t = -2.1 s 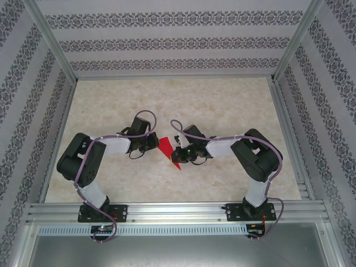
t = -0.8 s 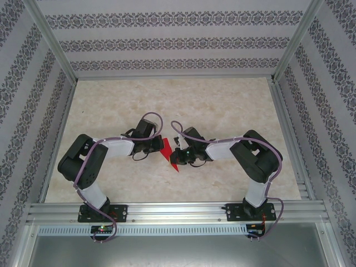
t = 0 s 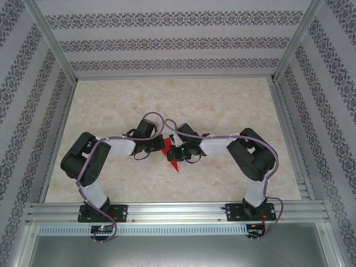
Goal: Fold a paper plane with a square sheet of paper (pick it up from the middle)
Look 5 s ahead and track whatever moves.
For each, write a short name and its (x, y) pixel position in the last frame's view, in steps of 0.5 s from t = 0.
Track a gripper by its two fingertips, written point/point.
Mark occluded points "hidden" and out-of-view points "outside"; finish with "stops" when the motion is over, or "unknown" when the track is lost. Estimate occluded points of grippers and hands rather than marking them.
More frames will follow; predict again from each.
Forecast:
red folded paper plane: (170, 153) (170, 152) (170, 151) (169, 150) (168, 150) (169, 149) (172, 146) (175, 145) (183, 147) (187, 149) (185, 150)
robot's left gripper: (163, 145)/(164, 145) (164, 145)/(164, 145) (165, 144)/(165, 144) (160, 131)/(168, 129) (164, 142)/(176, 142) (162, 147)/(172, 148) (166, 147)/(166, 147) (169, 135)/(169, 135) (181, 141)/(181, 141) (177, 147)/(178, 147) (177, 147)/(177, 147)
robot's right gripper: (167, 160)/(168, 160) (169, 161)/(169, 161) (178, 172)/(179, 172) (189, 141)/(199, 142) (199, 139)/(213, 143) (199, 138)/(214, 142) (200, 138)/(214, 143) (204, 136)/(217, 142) (198, 138)/(206, 141) (188, 149)/(193, 151) (184, 149)/(190, 151)

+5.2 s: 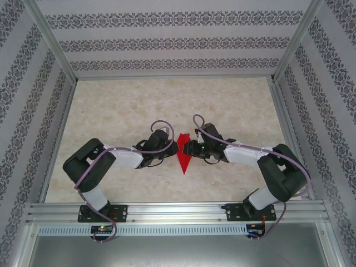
robot's right gripper: (184, 151)/(190, 153) (183, 154)/(191, 156) (182, 157)/(189, 158) (176, 157)/(183, 158) (178, 159)/(184, 160) (180, 160)/(186, 160) (180, 160)/(186, 161) (179, 164)/(185, 165) (179, 162)/(186, 162) (181, 161)/(188, 162) (184, 161)/(188, 161)

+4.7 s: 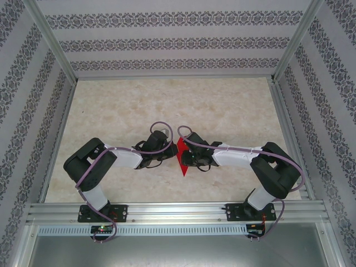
red folded paper plane: (184, 154) (185, 150) (187, 147) (188, 145) (187, 148) (187, 139) (187, 126) (187, 122) stops
robot's left gripper: (177, 149)/(177, 149) (177, 149)/(177, 149) (162, 145)/(171, 141) (135, 149)/(152, 141) (133, 151)/(150, 143) (132, 154)/(150, 145) (134, 156)/(152, 148) (135, 155)/(153, 147) (135, 151)/(153, 143) (113, 136)/(132, 127) (91, 133)/(112, 126)
robot's right gripper: (183, 161)/(188, 162) (183, 160)/(187, 161) (187, 156)/(187, 156) (190, 150)/(191, 150) (189, 152)/(191, 152) (189, 150)/(189, 150) (189, 124)/(189, 124) (188, 127)/(189, 127) (185, 121)/(193, 121) (214, 94)/(235, 99) (243, 119)/(263, 124)

